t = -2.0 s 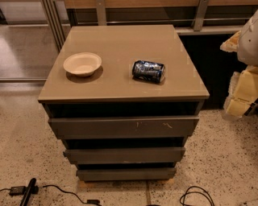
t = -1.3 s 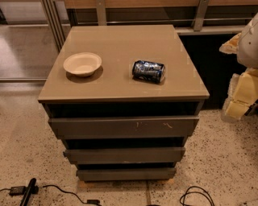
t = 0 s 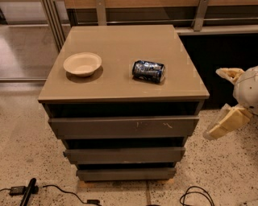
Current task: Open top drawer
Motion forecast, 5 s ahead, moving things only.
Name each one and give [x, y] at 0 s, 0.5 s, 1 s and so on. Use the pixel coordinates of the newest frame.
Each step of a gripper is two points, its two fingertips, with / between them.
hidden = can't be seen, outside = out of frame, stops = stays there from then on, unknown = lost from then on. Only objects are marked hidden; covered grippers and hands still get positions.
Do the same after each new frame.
robot gripper: [216, 72]/[205, 136] [209, 75]/[197, 140] [200, 84]/[184, 147] [181, 99]/[166, 155] [177, 100]/[164, 156] [169, 105]/[156, 157] [160, 111]/[148, 158] [159, 107]/[145, 152] [159, 107]/[145, 150] [162, 108]/[146, 150] [161, 109]/[146, 146]

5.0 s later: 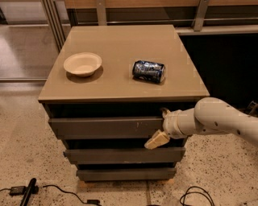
gray drawer: [123, 121] [123, 123] [123, 124] [123, 124] [123, 125] [123, 126] [123, 126] [123, 126] [123, 126] [123, 126] [123, 129]
robot gripper: [161, 109]/[146, 146] [158, 113]/[149, 133] [156, 116]/[151, 129] [155, 116]/[151, 129] [154, 119]/[151, 130] [154, 122]/[151, 132] [154, 122]/[151, 132] [156, 118]/[149, 137] [158, 114]/[148, 143] [159, 114]/[148, 146] [158, 122]/[151, 144]

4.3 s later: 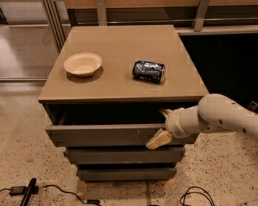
gray drawer: [123, 126] [123, 128] [123, 130] [123, 132] stops
robot gripper: [160, 111]/[147, 146] [159, 119]/[150, 145] [158, 128]/[152, 143] [157, 133]/[154, 142] [157, 132]/[154, 141] [157, 132]/[154, 141] [160, 126]/[153, 143] [163, 121]/[153, 150] [160, 125]/[153, 146] [157, 131]/[155, 140] [158, 134]/[156, 144]

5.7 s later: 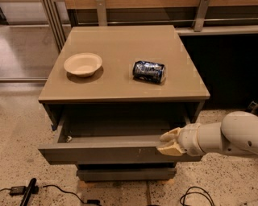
gray drawer: [122, 135] [121, 138] [121, 139] [121, 140] [121, 140] [121, 140] [121, 140] [121, 140] [121, 141] [120, 142] [119, 144]
robot gripper: [160, 139]/[157, 148] [161, 143]/[159, 153] [163, 146]/[161, 156] [164, 147]/[162, 156] [165, 146]/[162, 156] [174, 138]/[161, 175] [179, 133]/[162, 185] [173, 140]/[160, 173] [169, 147]/[162, 164] [168, 151]/[165, 162] [169, 154]/[166, 165]

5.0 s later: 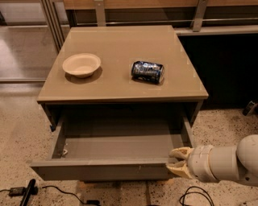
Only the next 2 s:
robot gripper: [169, 154]/[166, 165] [170, 154]/[167, 165] [170, 154]/[167, 165] [174, 149]/[167, 172] [182, 137]/[168, 192]

